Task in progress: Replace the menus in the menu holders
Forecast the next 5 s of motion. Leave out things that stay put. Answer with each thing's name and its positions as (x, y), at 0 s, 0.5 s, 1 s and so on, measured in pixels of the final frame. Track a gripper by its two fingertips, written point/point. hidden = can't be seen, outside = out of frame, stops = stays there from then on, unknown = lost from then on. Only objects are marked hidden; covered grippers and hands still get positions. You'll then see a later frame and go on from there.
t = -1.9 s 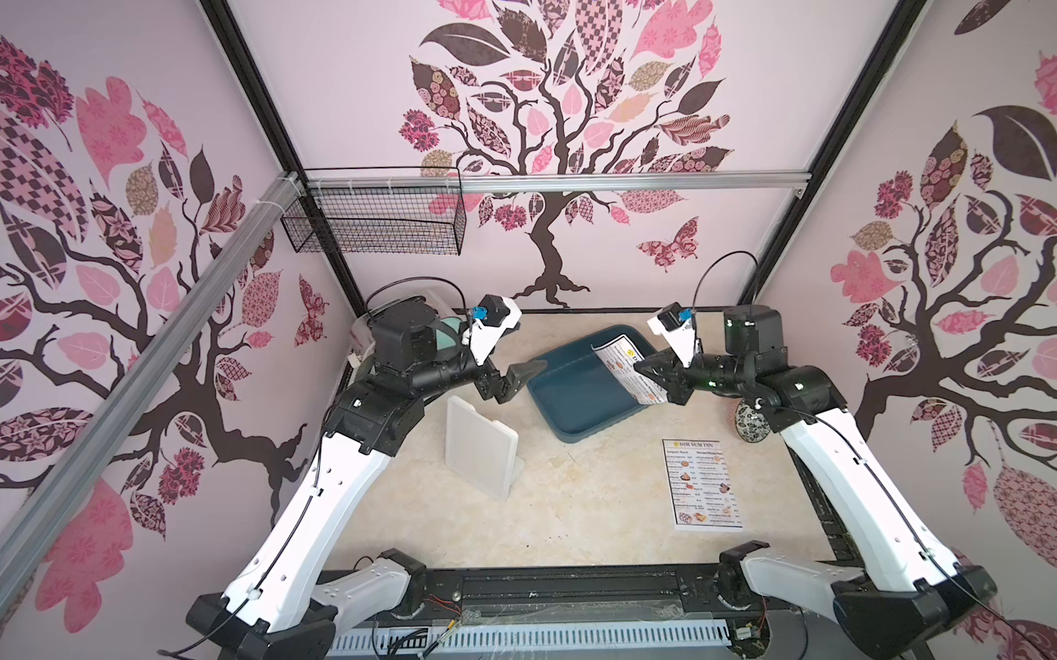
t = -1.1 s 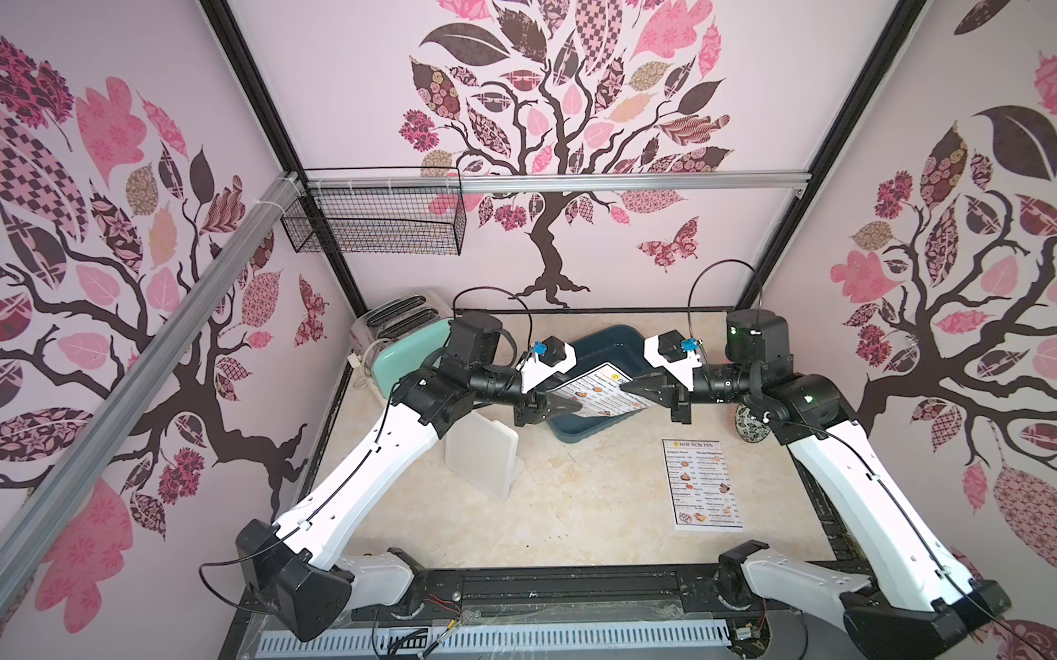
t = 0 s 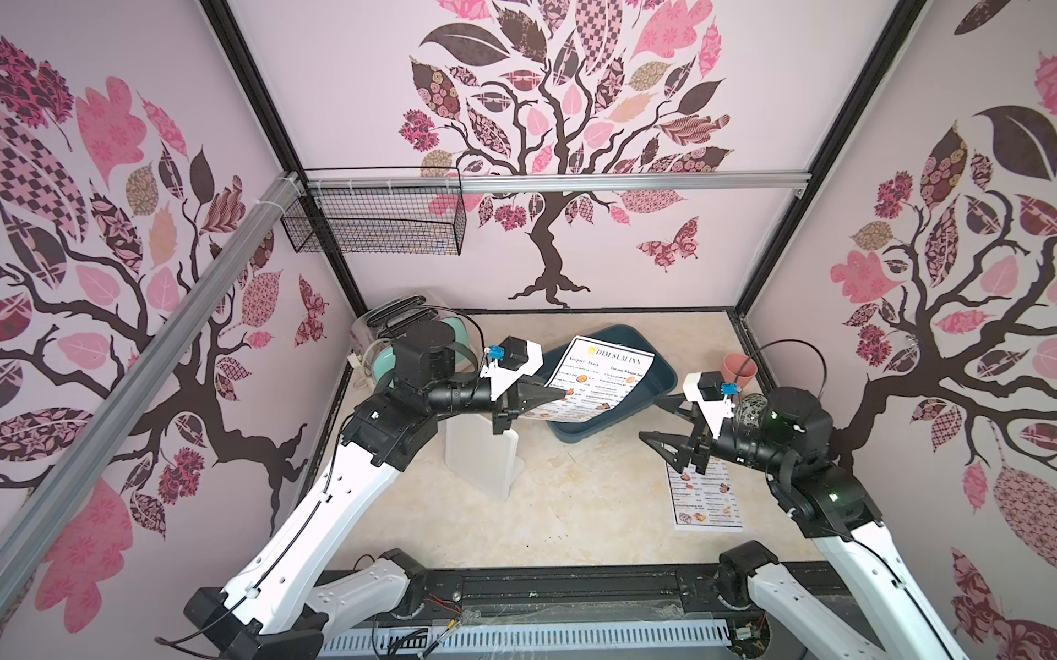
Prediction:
printed dim sum menu sheet: (590, 381) (596, 378) (596, 375) (598, 376) (599, 368) (593, 365) (572, 375) (551, 385) (544, 392) stops
robot's left gripper: (563, 392)/(563, 392) (568, 387)/(568, 387) (569, 384)/(569, 384) (569, 385)/(569, 385) (568, 382)/(568, 383) (489, 349)/(514, 364) (423, 432)/(444, 419) (432, 444)/(451, 431) stops
robot's right gripper: (639, 433)/(653, 401) (634, 425)/(633, 395) (626, 410)/(624, 394) (623, 406)/(621, 397) (620, 402)/(620, 400) (610, 381)/(610, 380) (577, 395)/(577, 395) (566, 400)/(566, 400) stops

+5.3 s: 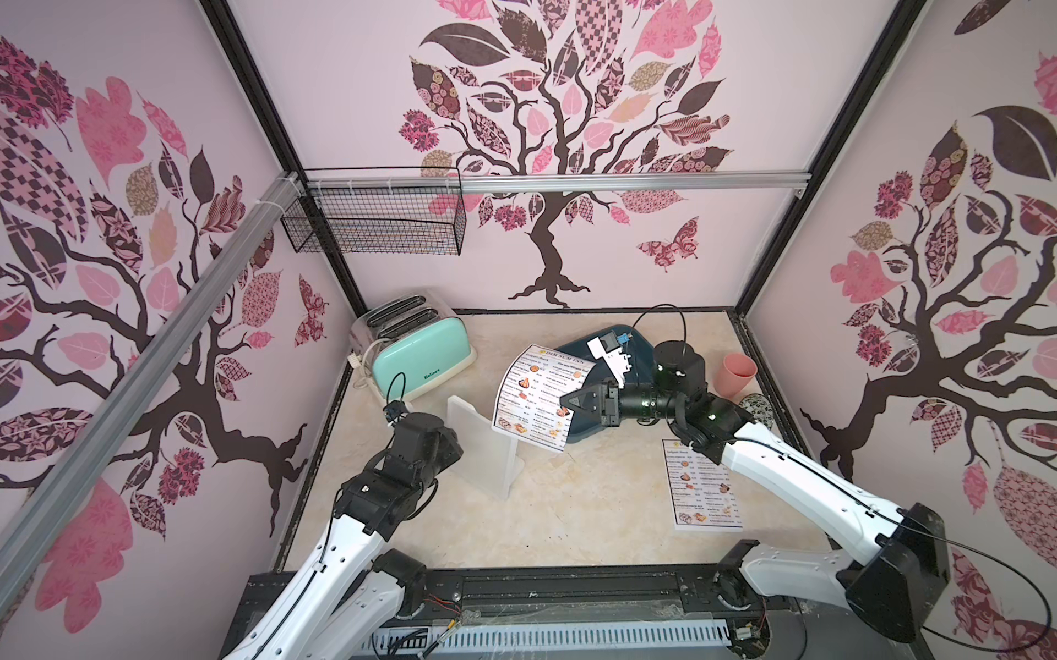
printed dim sum menu sheet: (540, 396) (540, 398) (542, 390) (543, 391) (543, 395) (543, 401) (543, 405) (542, 396) (533, 391) (517, 388) (499, 383)
robot's right gripper: (560, 401)/(560, 401) (562, 401)/(562, 401) (564, 393)/(564, 393) (564, 397)/(565, 397) (563, 405)/(564, 405) (565, 406)/(565, 405) (566, 405)/(566, 404) (565, 398)/(565, 398) (555, 393)/(555, 392) (537, 389)/(537, 389) (518, 384)/(519, 384)

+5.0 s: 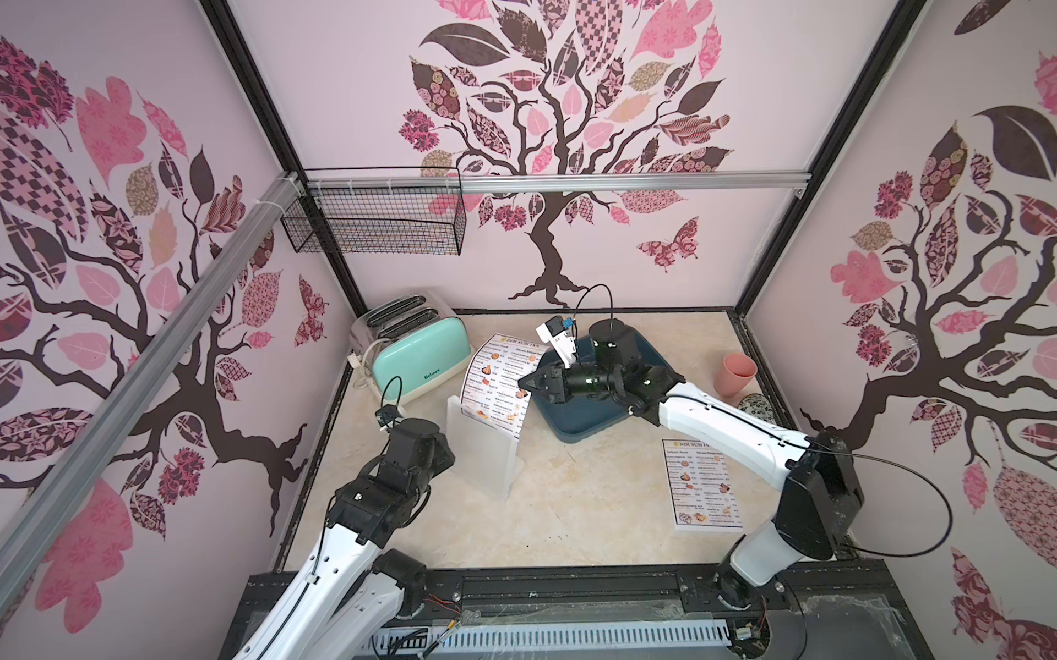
printed dim sum menu sheet: (499, 383) (491, 378) (491, 391) (487, 395) (488, 396) (489, 398) (487, 409) stops
robot's right gripper: (518, 384)/(519, 384) (509, 381)/(509, 381) (510, 393)/(510, 393) (506, 403)/(506, 402) (501, 403)/(511, 396) (504, 392)/(507, 391) (502, 413)/(507, 411) (499, 394)/(511, 392) (503, 395)/(505, 395) (496, 414)/(506, 410) (500, 397)/(504, 396)

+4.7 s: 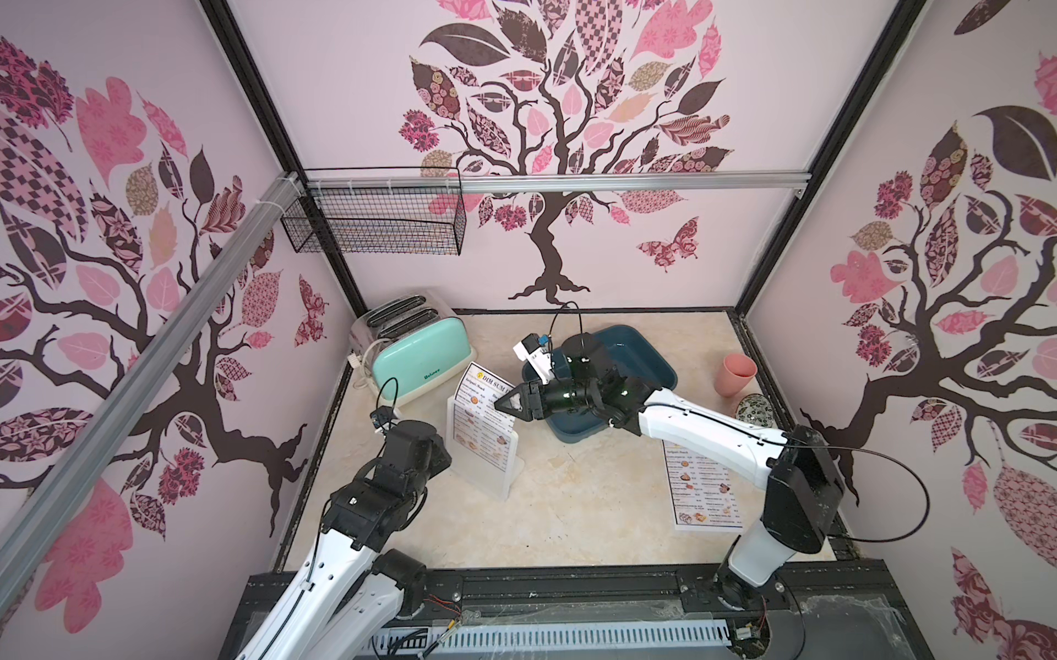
printed dim sum menu sheet: (484, 417) (486, 417) (484, 432) (484, 432) (484, 432) (484, 433) (484, 435) (482, 444) (482, 444) (480, 445) (487, 453)
robot's right gripper: (496, 405)/(505, 401) (500, 399)/(502, 398) (495, 420)/(503, 417) (495, 403)/(499, 401) (496, 405)/(501, 402) (496, 402)/(502, 399) (496, 409)/(497, 409) (492, 421)/(493, 420) (493, 415)/(509, 404) (505, 445)/(517, 434) (503, 437)/(506, 433)

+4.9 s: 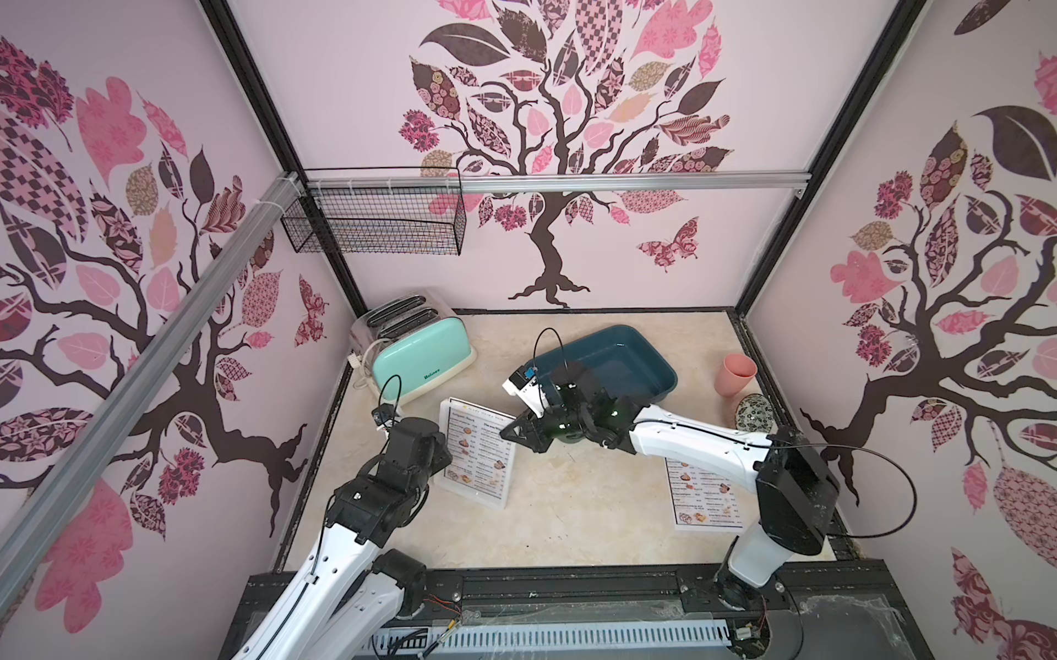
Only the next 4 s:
printed dim sum menu sheet: (477, 450) (527, 462) stops
clear acrylic menu holder: (476, 454) (525, 464) stops
robot's left gripper: (421, 447)/(440, 436) (418, 445)/(436, 434) (414, 437)/(434, 425) (420, 433)/(439, 422) (419, 434)/(438, 423) (397, 435)/(417, 423) (381, 438)/(409, 426) (399, 404)/(429, 397) (403, 398)/(441, 393)
robot's right gripper: (501, 435)/(504, 432) (550, 452)/(552, 447) (555, 437)/(565, 411) (526, 412)/(551, 400) (528, 424)/(554, 410) (609, 371)/(643, 366) (671, 421)/(706, 423) (666, 403)/(701, 403) (666, 398)/(703, 398)

